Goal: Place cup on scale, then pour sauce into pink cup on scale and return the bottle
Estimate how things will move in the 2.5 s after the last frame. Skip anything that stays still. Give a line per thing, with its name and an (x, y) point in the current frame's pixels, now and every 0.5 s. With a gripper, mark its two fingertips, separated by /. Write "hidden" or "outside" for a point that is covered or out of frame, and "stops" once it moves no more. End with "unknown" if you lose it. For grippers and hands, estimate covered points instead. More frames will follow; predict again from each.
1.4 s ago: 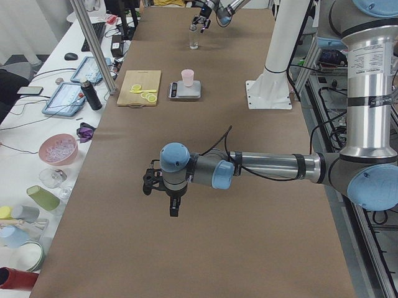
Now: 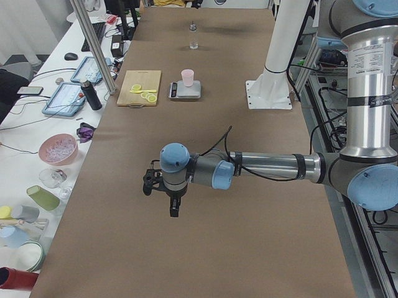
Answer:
robot's right gripper: (197, 9)/(195, 7) (193, 8)/(193, 6) (191, 1)/outside outside outside outside

